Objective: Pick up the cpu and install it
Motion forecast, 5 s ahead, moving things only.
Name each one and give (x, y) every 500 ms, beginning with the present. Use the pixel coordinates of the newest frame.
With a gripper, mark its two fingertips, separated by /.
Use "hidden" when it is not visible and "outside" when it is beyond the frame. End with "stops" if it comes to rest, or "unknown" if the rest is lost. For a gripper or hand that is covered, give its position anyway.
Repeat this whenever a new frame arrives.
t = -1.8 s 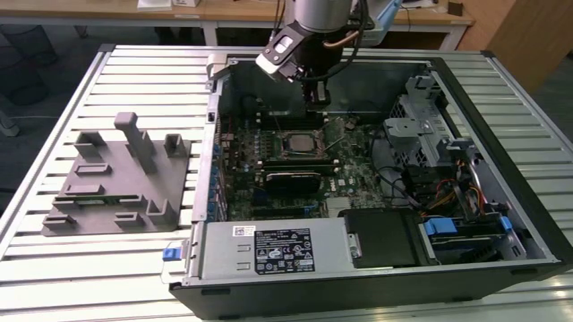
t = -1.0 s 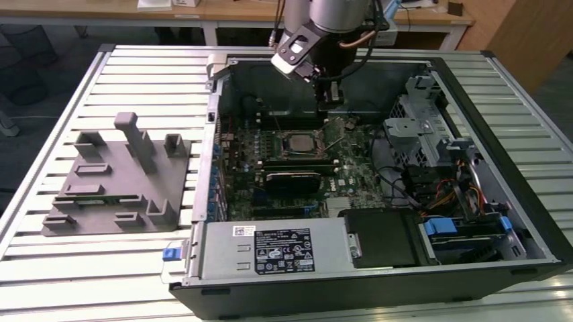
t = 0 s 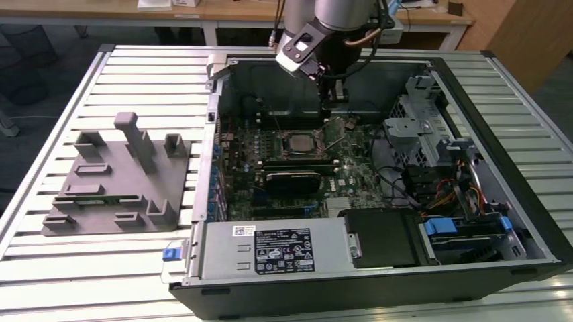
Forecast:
gripper: (323, 120)/(323, 120) (327, 120)/(327, 120) (330, 120)/(330, 120) (332, 120)/(332, 120) (333, 121)/(333, 120) (336, 121)/(335, 121) (340, 123)/(340, 123) (342, 124)/(342, 124) stops

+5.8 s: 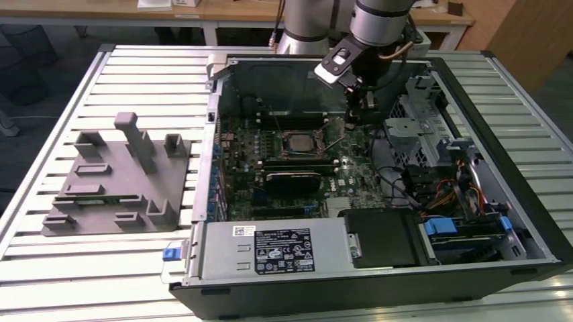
metal CPU socket load plate: (332, 134) (332, 134) (332, 133) (329, 132) (327, 131) (325, 131) (323, 130) (321, 130) (320, 130) (318, 130) (315, 131)
gripper: (349, 125)/(349, 125) (349, 128)/(349, 127) (347, 129)/(347, 129) (342, 130)/(342, 129) (338, 130)/(338, 129) (336, 130)/(336, 129) (336, 130)/(336, 129) (333, 130)/(333, 130) (330, 130)/(330, 130) stops

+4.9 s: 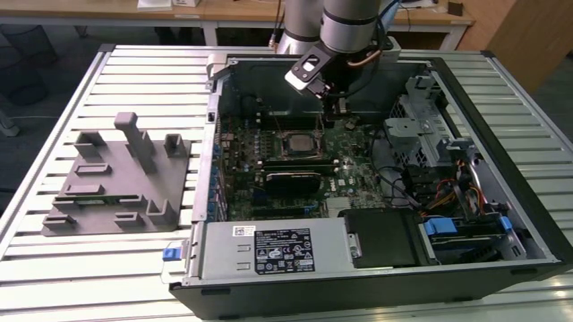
metal CPU socket load plate: (317, 130) (308, 136) (302, 141) stops
gripper: (326, 130)/(326, 130) (324, 130)/(324, 130) (319, 131)/(319, 131) (311, 132)/(311, 132) (304, 134)/(304, 134) (301, 135)/(301, 135) (297, 137)/(297, 137) (295, 138)/(294, 138) (292, 140)/(292, 139) stops

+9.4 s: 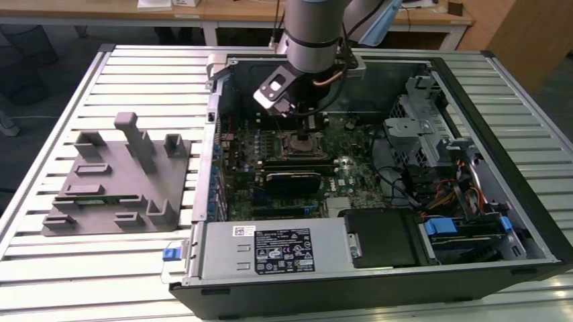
gripper: (302, 142)/(302, 142) (304, 142)/(304, 142) (305, 142)/(305, 142) (305, 142)/(305, 142) (306, 142)/(306, 142) (306, 141)/(306, 141) (306, 138)/(306, 138) (307, 133)/(307, 133) (308, 127)/(308, 127) stops

